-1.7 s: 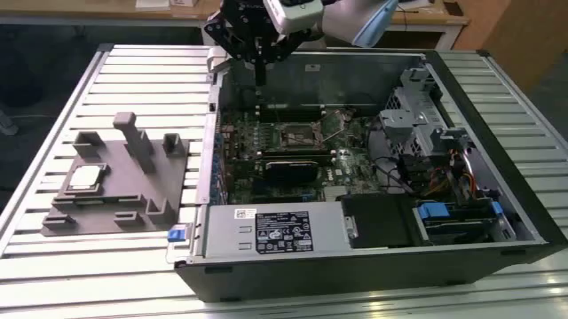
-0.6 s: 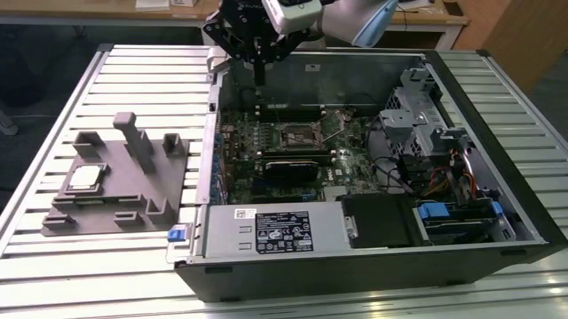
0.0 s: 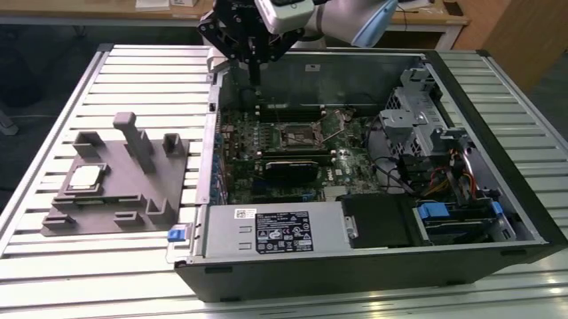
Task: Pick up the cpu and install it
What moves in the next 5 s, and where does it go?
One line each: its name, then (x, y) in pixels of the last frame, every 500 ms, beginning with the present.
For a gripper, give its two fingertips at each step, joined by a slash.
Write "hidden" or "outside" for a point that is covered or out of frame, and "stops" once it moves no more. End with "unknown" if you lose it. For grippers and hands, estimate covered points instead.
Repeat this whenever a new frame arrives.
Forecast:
gripper: (258, 92)/(258, 92) (252, 92)/(251, 92) (244, 92)/(244, 92) (237, 92)/(237, 92) (230, 92)/(229, 92) (222, 92)/(222, 92) (214, 93)/(214, 92) (206, 93)/(206, 93) (198, 93)/(197, 93) (190, 93)/(190, 93) (183, 93)/(183, 93)

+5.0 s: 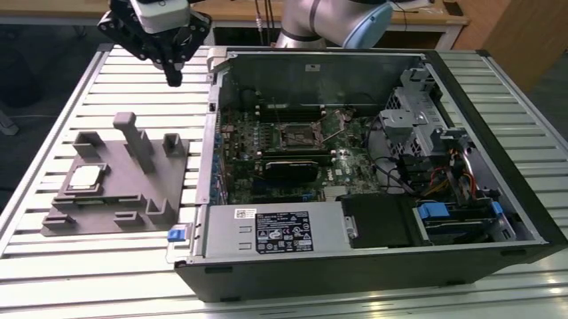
gripper: (183, 93)/(183, 93) (176, 93)/(175, 93) (168, 93)/(168, 93) (161, 93)/(161, 93) (154, 93)/(154, 93) (147, 94)/(146, 94) (139, 94)/(138, 94) (131, 94)/(131, 94) (125, 94)/(124, 94) (117, 94)/(117, 94) (109, 94)/(108, 94)

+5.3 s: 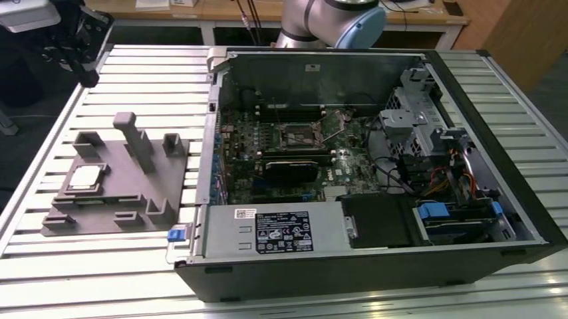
gripper: (103, 95)/(103, 95) (94, 96)/(93, 96) (87, 98)/(87, 98) (81, 99)/(81, 99) (76, 102)/(75, 102) (71, 105)/(71, 105) (68, 109)/(68, 109) (67, 114)/(66, 114) (65, 118)/(65, 118) (63, 121)/(63, 121) (62, 125)/(62, 125)

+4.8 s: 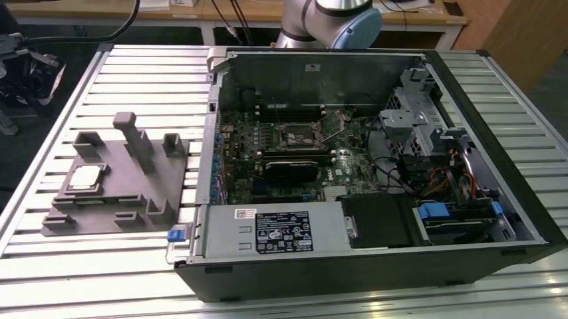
gripper: (62, 123)/(62, 123) (62, 127)/(62, 127) (64, 131)/(64, 131) (69, 133)/(68, 133) (70, 133)/(70, 133) (71, 133)/(70, 133) (71, 134)/(71, 134) (72, 135)/(72, 135) (74, 137)/(73, 137) (75, 139)/(75, 139) (78, 142)/(77, 142)

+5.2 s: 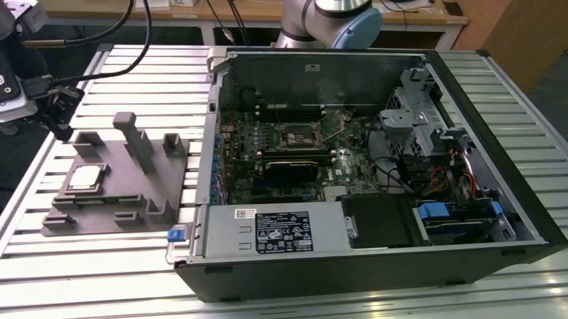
gripper: (79, 144)/(78, 144) (81, 148)/(80, 148) (81, 151)/(80, 151) (82, 156)/(82, 156) (83, 161)/(83, 161) (86, 165)/(85, 165) (88, 168)/(87, 168) (90, 171)/(90, 171) (92, 174)/(92, 174) stops

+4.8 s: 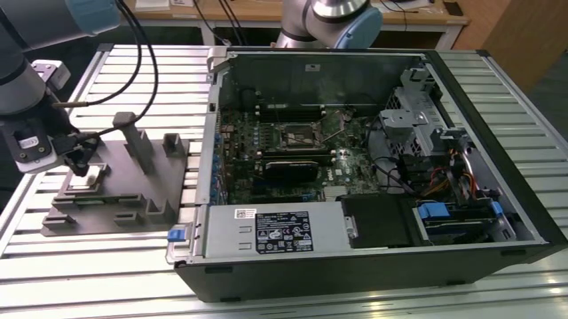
gripper: (94, 176)/(94, 176) (95, 178)/(95, 178) (96, 179)/(95, 179) (97, 179)/(94, 179) (103, 179)/(87, 179) (107, 179)/(82, 178) (110, 179)/(80, 179) stops

